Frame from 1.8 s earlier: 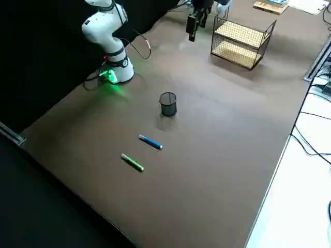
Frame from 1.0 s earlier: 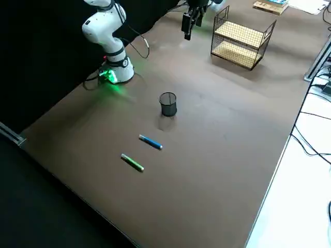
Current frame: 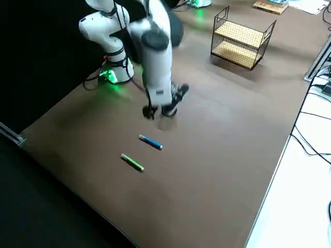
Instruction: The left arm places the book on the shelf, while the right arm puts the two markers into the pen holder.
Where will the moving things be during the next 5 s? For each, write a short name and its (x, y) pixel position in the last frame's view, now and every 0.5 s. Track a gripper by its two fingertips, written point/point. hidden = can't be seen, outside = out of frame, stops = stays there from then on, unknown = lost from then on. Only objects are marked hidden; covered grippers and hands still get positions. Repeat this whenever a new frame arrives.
blue marker: (151, 142) (151, 142) (151, 142) (151, 142) (154, 134) (158, 127) hidden hidden hidden hidden hidden
left gripper: (151, 119)/(161, 106) (148, 134)/(158, 122) (146, 147)/(155, 136) (149, 150)/(157, 139) (155, 140)/(161, 133) (161, 129)/(164, 125) (165, 99)/(169, 95) (167, 88)/(171, 85) (165, 99)/(170, 96) (161, 107)/(169, 102) (156, 115)/(167, 108)

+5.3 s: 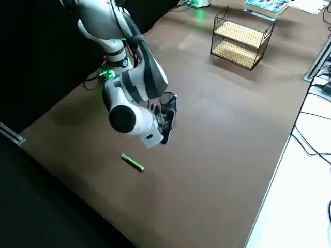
green marker: (132, 162) (132, 162) (132, 162) (141, 151) (149, 140) (156, 132) hidden hidden hidden hidden hidden
blue-covered book: (267, 4) (262, 10) (257, 17) (255, 21) (253, 24) (251, 28) (251, 29) stops
left gripper: (154, 119)/(166, 111) (143, 145)/(154, 135) (132, 171)/(142, 160) (142, 158)/(149, 150) (152, 146)/(157, 140) (160, 134)/(164, 130) (162, 119)/(166, 116) (164, 105)/(168, 103) (165, 95)/(169, 93) (165, 97)/(170, 95) (158, 96)/(173, 98)
right gripper: outside outside (267, 7)/(268, 13) (264, 11)/(266, 17) (261, 15)/(263, 20) (259, 18)/(262, 22) (260, 20)/(264, 21) (261, 22)/(266, 19) (264, 19)/(270, 14) (271, 4)/(276, 1) outside

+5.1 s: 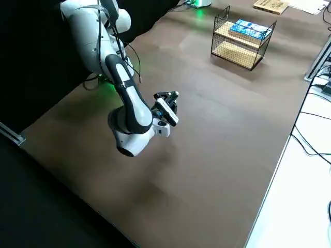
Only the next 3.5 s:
left gripper: (157, 96)/(174, 98) (156, 94)/(173, 96) (155, 91)/(171, 94) (160, 88)/(175, 89) (184, 85)/(197, 74) (188, 67)/(201, 55) (193, 49)/(205, 37) (197, 33)/(209, 20)

